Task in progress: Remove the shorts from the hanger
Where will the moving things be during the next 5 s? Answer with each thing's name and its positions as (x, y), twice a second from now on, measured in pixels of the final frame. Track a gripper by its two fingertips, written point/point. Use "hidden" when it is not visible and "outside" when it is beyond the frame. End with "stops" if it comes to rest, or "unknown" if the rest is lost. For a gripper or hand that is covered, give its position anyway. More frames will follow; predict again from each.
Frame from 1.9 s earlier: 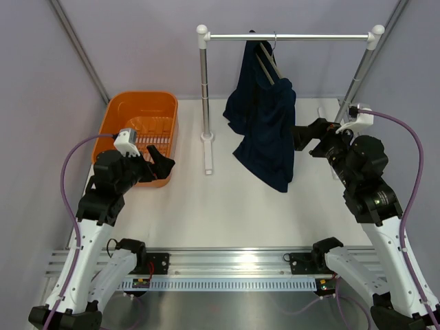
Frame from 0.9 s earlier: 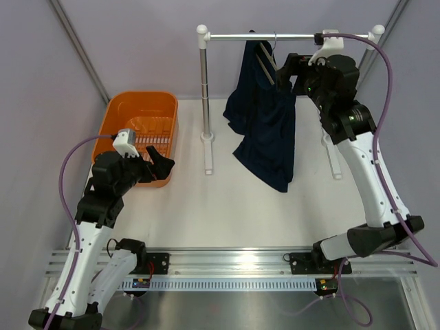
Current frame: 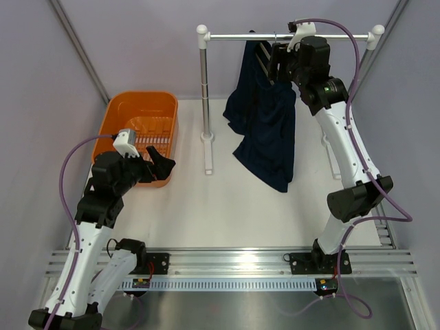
navy blue shorts: (265, 120) (265, 120) (265, 120) (264, 120) (267, 121) (276, 126) (286, 154) (282, 183) (259, 192) (259, 191) (258, 186)
grey hanger with metal hook: (270, 67) (270, 67) (270, 67) (270, 65) (274, 68) (283, 76) (288, 116) (282, 155) (275, 163) (274, 161) (273, 157)
robot's left gripper: (153, 163)/(174, 161) (153, 163)/(174, 161) (153, 163)/(174, 161) (153, 163)/(174, 161) (153, 163)/(174, 161) (153, 163)/(174, 161) (155, 162)/(176, 161) (176, 146)/(191, 151) (197, 133)/(207, 148) (217, 148)/(217, 149) (209, 141)/(210, 142)
robot's right gripper: (268, 66)/(287, 64) (267, 59)/(283, 57) (266, 59)/(280, 58) (269, 61)/(274, 60) (271, 64)/(271, 64) (285, 62)/(285, 62) (285, 107)/(285, 107) (276, 154)/(276, 154) (268, 157)/(268, 157) (267, 153)/(267, 153) (266, 149)/(266, 149)

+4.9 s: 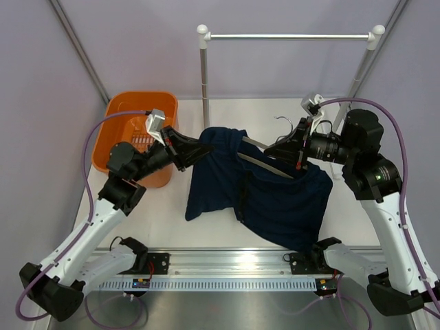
navy blue shorts: (260, 188) (244, 172) (255, 183) (267, 188) (274, 188) (265, 171) (202, 137) (173, 92) (119, 86) (100, 94) (148, 115)
grey hanger with metal hook: (273, 157) (275, 151) (268, 133) (268, 104) (281, 77) (306, 50) (318, 46) (302, 63) (295, 81) (288, 88) (287, 102)
robot's left gripper: (210, 142)/(211, 143) (175, 102)/(175, 102) (194, 112)/(194, 112) (257, 172)/(258, 172) (267, 199)/(267, 199) (246, 134)/(246, 134) (204, 76)/(204, 76) outside outside outside (150, 38)/(150, 38)
robot's right gripper: (267, 149)/(267, 149) (275, 150)/(275, 150) (273, 138)/(273, 138) (271, 101)/(271, 101) (290, 79)/(290, 79) (313, 44)/(313, 44) (335, 28)/(335, 28) (307, 58)/(307, 58) (300, 75)/(300, 75) (294, 82)/(294, 82) (291, 95)/(291, 95)

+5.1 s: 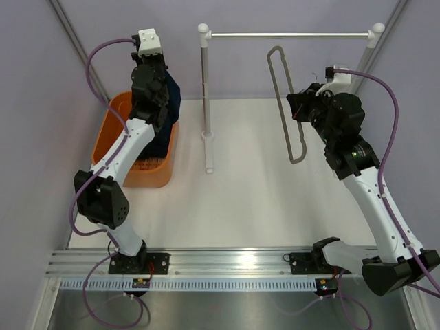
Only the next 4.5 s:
navy blue shorts: (157, 118) (151, 135) (148, 135) stops
grey hanger with metal hook: (287, 104) (293, 110) (291, 100) (284, 90) (280, 68) (273, 66) (276, 65) (277, 68) (277, 68) (279, 71)
robot's left gripper: (147, 43)/(148, 43) (138, 64)/(163, 55) (142, 96)/(168, 84) (141, 108)/(167, 98) (143, 109)/(170, 100) (143, 109)/(170, 101) (144, 109)/(171, 101) (145, 109)/(171, 101) (145, 110)/(171, 103) (157, 119)/(183, 115)
robot's right gripper: (291, 96)/(291, 96) (295, 101)/(295, 101) (291, 90)/(291, 90) (280, 82)/(280, 82) (278, 60)/(278, 60) (271, 58)/(271, 58) (270, 59)/(274, 58) (268, 70)/(285, 67) (283, 63)/(311, 60) (295, 99)/(322, 100)

